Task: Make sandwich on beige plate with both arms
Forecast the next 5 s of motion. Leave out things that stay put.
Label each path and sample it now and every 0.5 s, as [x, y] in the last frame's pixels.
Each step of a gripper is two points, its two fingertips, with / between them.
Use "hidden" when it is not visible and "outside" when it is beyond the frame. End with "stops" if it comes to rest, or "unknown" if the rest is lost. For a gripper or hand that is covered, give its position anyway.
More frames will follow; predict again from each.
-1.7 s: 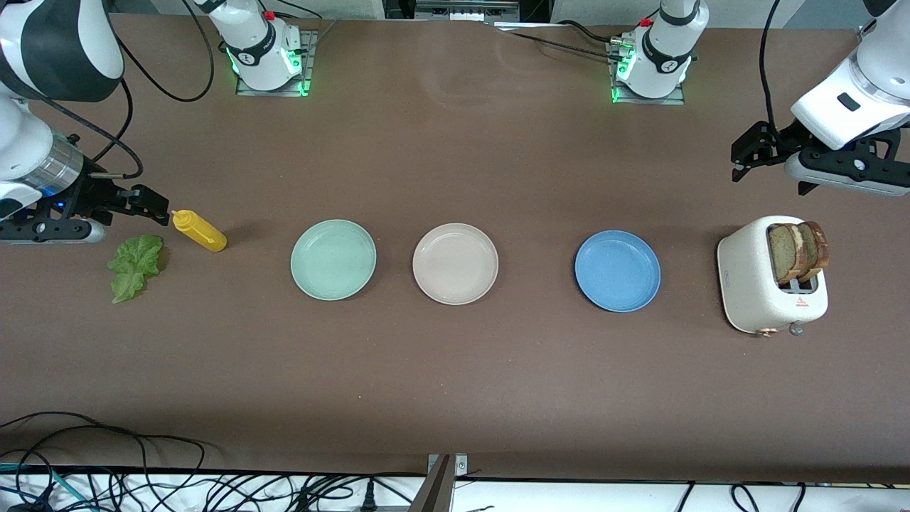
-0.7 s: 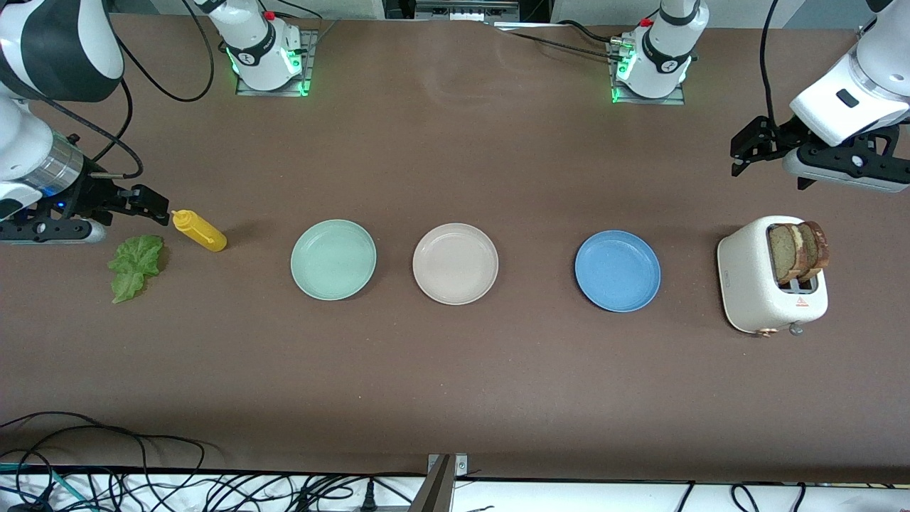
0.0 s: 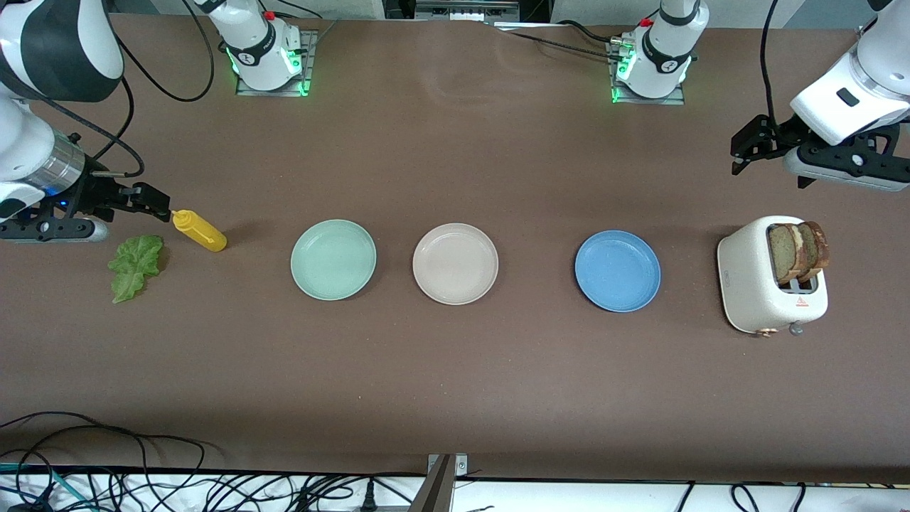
robot's left gripper: [736, 169]/[797, 182] [736, 167]/[797, 179] [725, 161]/[785, 174] [723, 160]/[783, 174] [720, 159]/[779, 173] [721, 159]/[780, 174] [722, 160]/[781, 174] [723, 160]/[782, 174] [725, 160]/[785, 174] [730, 163]/[791, 177] [735, 165]/[796, 178]

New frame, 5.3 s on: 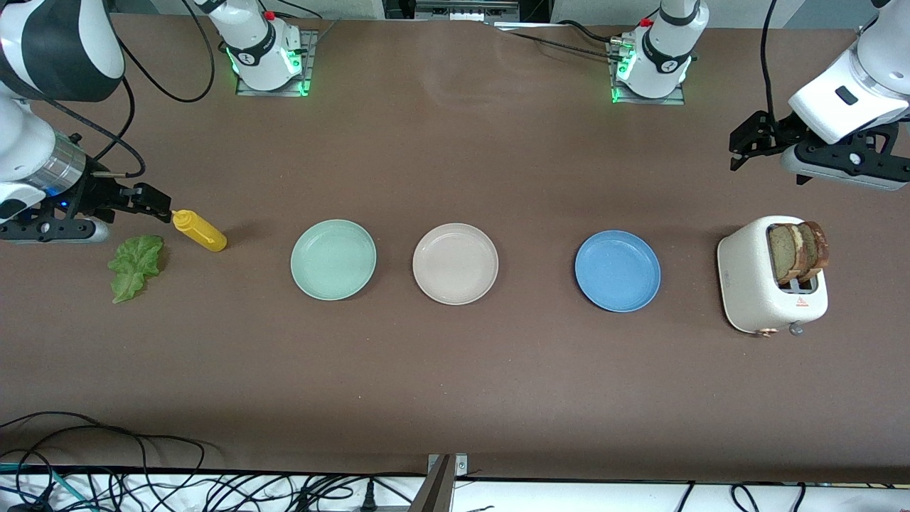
robot's left gripper: [735, 165]/[796, 178] [735, 165]/[796, 178] [735, 165]/[796, 178] [747, 168]/[808, 179] [751, 169]/[813, 179] [772, 190]/[834, 197] [794, 217]/[854, 222] [803, 247]/[857, 250] [783, 260]/[831, 262] [777, 259]/[825, 261] [770, 251]/[816, 254]

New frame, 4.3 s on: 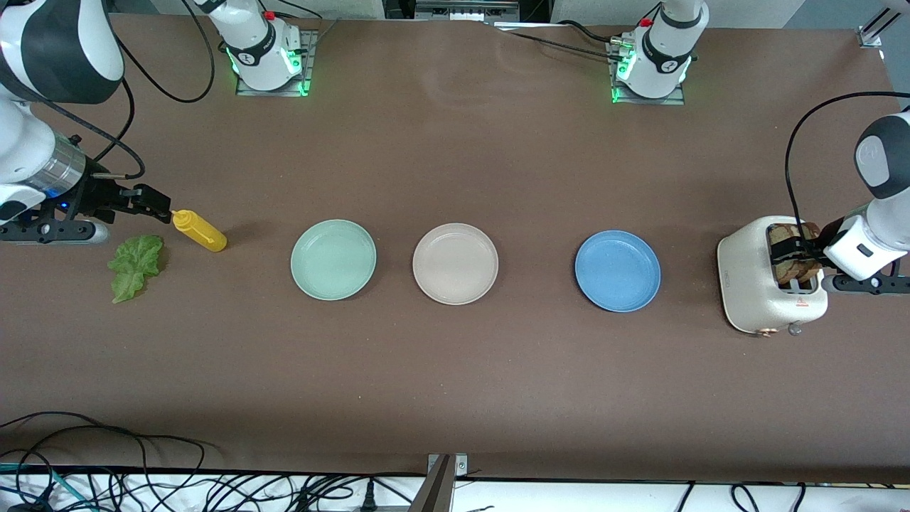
bread slice: [782, 253] [782, 253] [782, 253] [782, 253] [782, 253] [786, 253] [792, 255] [796, 255] [805, 256] [753, 257] [670, 253]
robot's left gripper: [775, 260]/[822, 261] [776, 254]/[823, 256] [766, 250]/[812, 252] [762, 250]/[806, 252] [761, 247]/[791, 249] [791, 249]/[797, 249] [795, 250]/[800, 250] [804, 249]/[809, 249] [822, 245]/[827, 245] [783, 244]/[789, 245] [679, 234]/[683, 236]

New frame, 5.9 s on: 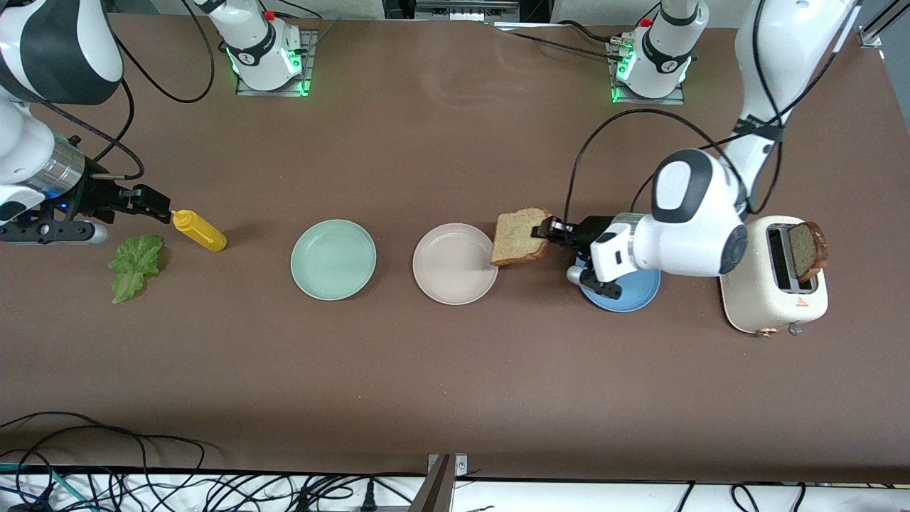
bread slice: [520, 238] [479, 235] [464, 245] [461, 261] [463, 267] stops
robot's left gripper: [531, 231]/[534, 233] [488, 229]/[491, 230] [473, 244]/[475, 245] [467, 253]/[476, 257] [470, 260]/[493, 271] [499, 267]/[526, 283] [553, 268]/[582, 289] [623, 246]/[663, 268] [703, 221]/[759, 239] [763, 189]/[826, 203] [763, 194]/[824, 208]

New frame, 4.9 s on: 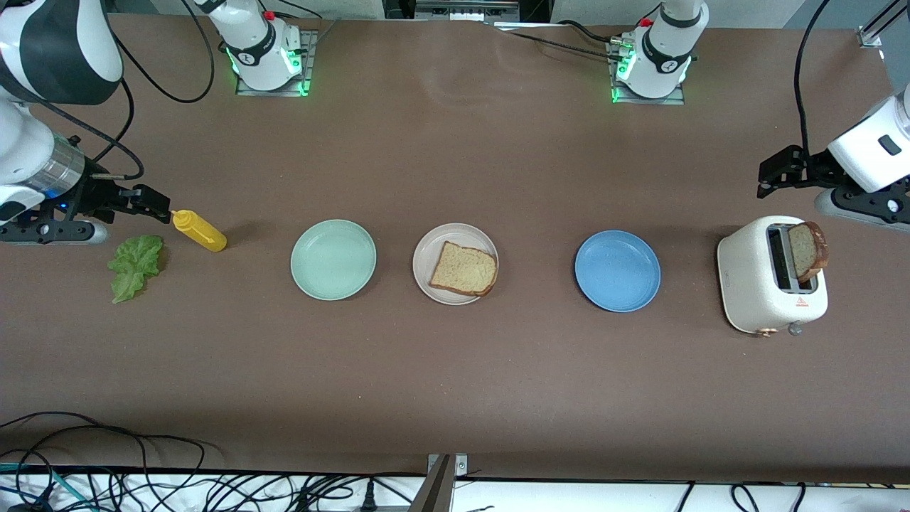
robot's left gripper: [762, 192]/[823, 206] [763, 194]/[826, 208] [759, 177]/[823, 187] [761, 170]/[825, 180] [758, 164]/[821, 174] stops
robot's right gripper: [114, 219]/[166, 219] [114, 219]/[166, 219] [114, 219]/[166, 219] [114, 219]/[166, 219] [114, 219]/[166, 219] [114, 219]/[166, 219] [117, 219]/[168, 219] [168, 217]/[216, 218] [124, 231]/[172, 229] [83, 252]/[128, 249] [111, 270]/[150, 266]

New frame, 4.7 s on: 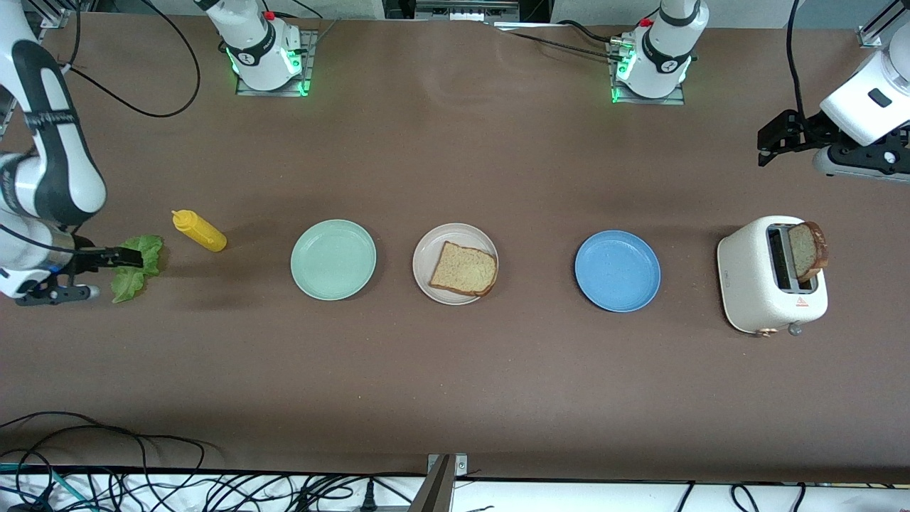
green lettuce leaf: [135, 266] [135, 266] [137, 265] [138, 261] [120, 260] [114, 226] [241, 196] [373, 211] [439, 242] [465, 253] [468, 261]
robot's left gripper: [763, 160]/[825, 169] [763, 159]/[825, 167] [766, 159]/[828, 167] [770, 159]/[833, 167] [774, 160]/[836, 167] [792, 159]/[854, 162] [810, 158]/[872, 159] [812, 161]/[874, 161] [799, 167]/[859, 169] [775, 166]/[835, 172] [761, 170]/[819, 178]
robot's right gripper: [100, 268]/[141, 264] [110, 266]/[148, 264] [114, 263]/[150, 261] [128, 263]/[149, 261] [125, 265]/[130, 264] [107, 232]/[111, 232] [240, 203]/[244, 205] [368, 217]/[371, 219] [435, 248]/[437, 251] [461, 255]/[462, 258] [455, 252]/[465, 266]

